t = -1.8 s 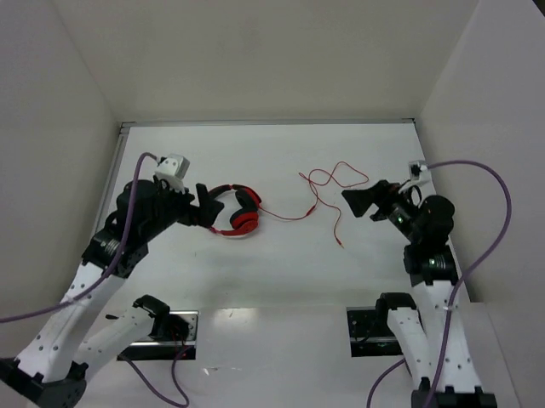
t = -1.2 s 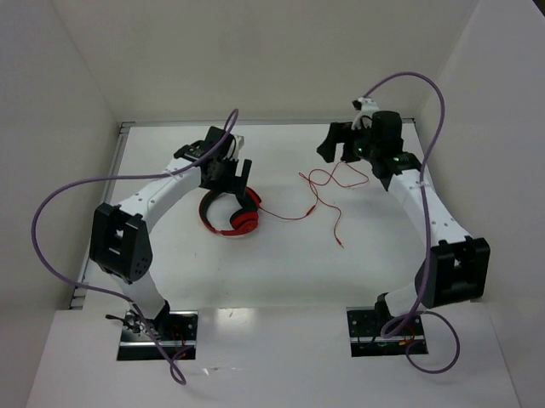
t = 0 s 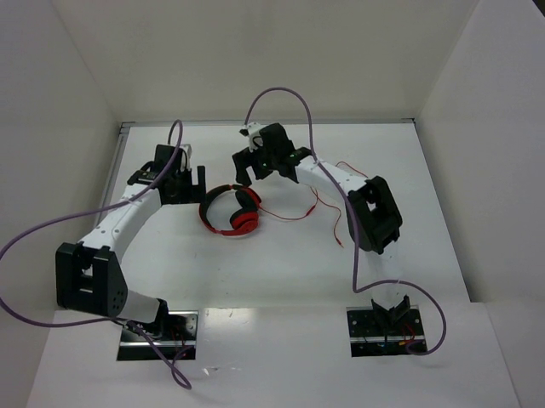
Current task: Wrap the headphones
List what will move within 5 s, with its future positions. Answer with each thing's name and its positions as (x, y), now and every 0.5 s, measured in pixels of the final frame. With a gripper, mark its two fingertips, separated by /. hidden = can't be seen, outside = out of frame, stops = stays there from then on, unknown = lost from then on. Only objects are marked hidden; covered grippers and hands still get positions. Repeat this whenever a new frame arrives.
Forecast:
red and black wired headphones: (232, 211) (232, 211) (230, 213) (229, 216) (228, 213) (228, 210) (230, 212) (228, 213) (229, 197) (232, 181) (236, 165)
robot's left gripper: (177, 200)/(204, 199) (175, 199)/(203, 197) (174, 207)/(202, 205) (180, 211)/(207, 210) (176, 204)/(204, 205) (175, 208)/(201, 212) (179, 209)/(204, 212) (191, 214)/(201, 215) (196, 209)/(199, 209) (201, 181)/(203, 181) (228, 153)/(230, 153)
robot's right gripper: (236, 181)/(255, 167) (235, 194)/(253, 181) (234, 206)/(248, 195) (237, 206)/(245, 200) (240, 203)/(248, 199) (244, 202)/(253, 198) (245, 204)/(254, 201) (244, 205)/(253, 202) (239, 205)/(261, 199) (253, 146)/(279, 136) (276, 178)/(301, 161)

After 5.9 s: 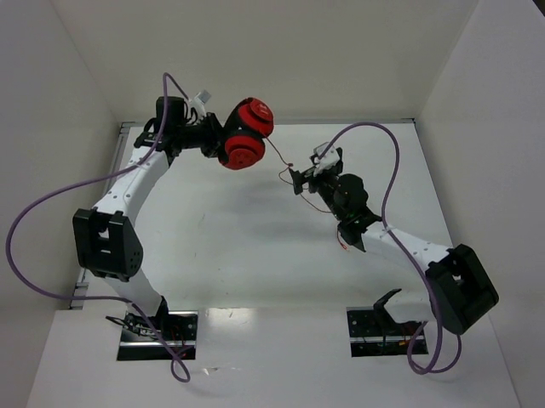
red and black wired headphones: (241, 135) (237, 144) (233, 148) (231, 159) (238, 184) (245, 209) (232, 204) (215, 185) (207, 158) (213, 135) (207, 115)
robot's left gripper: (243, 149)/(244, 148) (245, 156)/(246, 155) (244, 151)/(245, 150) (240, 170)/(241, 169) (228, 206)/(229, 205) (221, 209)/(223, 209) (191, 209)/(193, 210) (172, 191)/(174, 190) (168, 170)/(169, 169) (185, 152)/(187, 150) (185, 128)/(187, 126)
robot's right gripper: (290, 167)/(317, 153) (274, 163)/(297, 150) (276, 158)/(276, 158) (262, 143)/(262, 143) (242, 119)/(242, 119) (234, 130)/(234, 130) (245, 124)/(245, 124) (217, 140)/(217, 140) (223, 182)/(223, 182) (210, 184)/(210, 184) (217, 194)/(219, 192)

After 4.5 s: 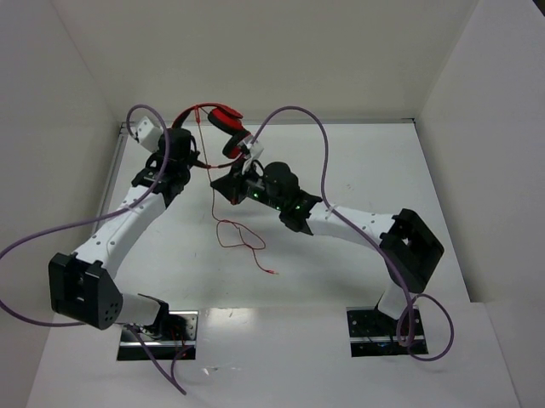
red and black wired headphones: (213, 134) (207, 114) (200, 96) (191, 86) (183, 74) (174, 64) (168, 62) (161, 53) (171, 56) (187, 64) (192, 67)
robot's left gripper: (186, 151)/(187, 149) (185, 127)/(186, 125) (173, 121)/(174, 119) (155, 104)/(157, 102) (148, 85)/(150, 83) (142, 85)/(144, 83) (136, 87)/(138, 84) (129, 75)/(130, 73) (140, 78)/(142, 76) (148, 81)/(150, 79) (155, 82)/(157, 81)
robot's right gripper: (211, 184)/(211, 184) (217, 194)/(220, 192) (216, 199)/(234, 189) (215, 207)/(236, 192) (197, 194)/(217, 174) (193, 185)/(202, 177) (257, 192)/(257, 192) (346, 171)/(363, 173) (317, 165)/(342, 159) (277, 182)/(296, 166) (205, 166)/(224, 144)

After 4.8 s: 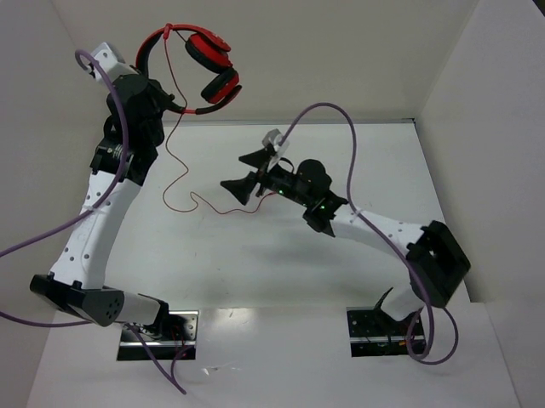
red and black wired headphones: (192, 66) (190, 69) (187, 72) (186, 76) (206, 136) (227, 196) (223, 198) (209, 181) (198, 164) (201, 138) (213, 109)
robot's left gripper: (154, 82)/(156, 80) (148, 82)/(150, 81) (147, 86)/(149, 84) (149, 89)/(151, 87) (151, 141)/(153, 139) (205, 203)/(207, 203) (186, 200)/(188, 201) (163, 178)/(165, 178) (147, 169)/(149, 168) (154, 150)/(156, 148) (173, 120)/(175, 118)
robot's right gripper: (222, 181)/(239, 158) (180, 156)/(198, 135) (164, 156)/(165, 154) (207, 181)/(207, 181) (230, 163)/(230, 163) (243, 149)/(243, 149) (246, 132)/(246, 132) (247, 129)/(247, 129) (228, 129)/(228, 129) (188, 170)/(188, 170) (200, 178)/(200, 178)

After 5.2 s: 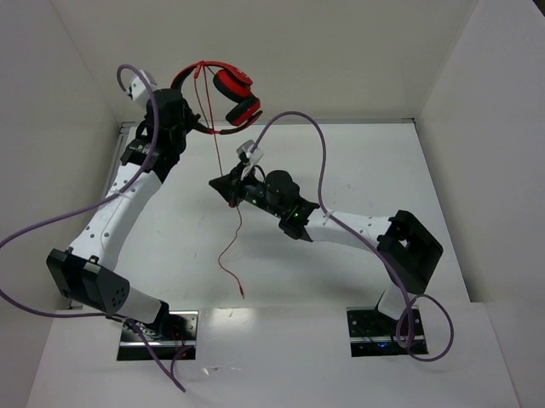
red and black wired headphones: (219, 95) (217, 72) (208, 57) (217, 107) (231, 167) (229, 198) (214, 188) (205, 164) (200, 145) (197, 136) (198, 122)
robot's left gripper: (187, 110)/(189, 108) (191, 92)/(193, 90) (182, 78)/(183, 76) (164, 93)/(166, 91) (206, 169)/(208, 169) (198, 198)/(200, 198) (173, 186)/(175, 186) (163, 168)/(165, 167) (165, 155)/(167, 153) (170, 149)/(172, 147) (177, 142)/(178, 140)
robot's right gripper: (209, 182)/(209, 182) (216, 186)/(216, 186) (225, 193)/(225, 193) (263, 169)/(263, 169) (270, 120)/(270, 120) (263, 118)/(263, 118) (237, 133)/(237, 133) (215, 164)/(215, 164) (184, 183)/(184, 183) (188, 183)/(188, 183) (200, 184)/(200, 184)

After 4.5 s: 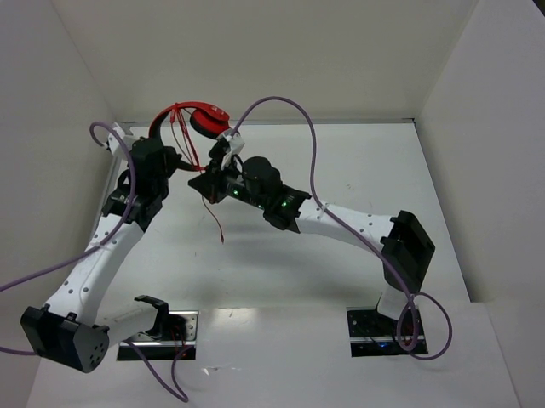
red and black wired headphones: (197, 136) (198, 123) (200, 109) (201, 100) (201, 100) (202, 100) (203, 102) (209, 111) (225, 153) (237, 187) (238, 195)
robot's left gripper: (170, 149)/(172, 147) (177, 142)/(178, 140) (182, 130)/(184, 128) (180, 120)/(182, 118) (180, 119)/(181, 117) (180, 119)/(181, 117) (180, 116)/(181, 114) (184, 124)/(186, 122) (196, 175)/(198, 174) (216, 201)/(218, 200) (205, 205)/(208, 204)
robot's right gripper: (188, 183)/(188, 183) (200, 184)/(200, 184) (204, 183)/(204, 183) (210, 184)/(210, 184) (214, 181)/(214, 181) (210, 183)/(211, 182) (214, 186)/(214, 186) (238, 181)/(239, 181) (261, 166)/(262, 166) (263, 185)/(263, 184) (271, 203)/(271, 203)

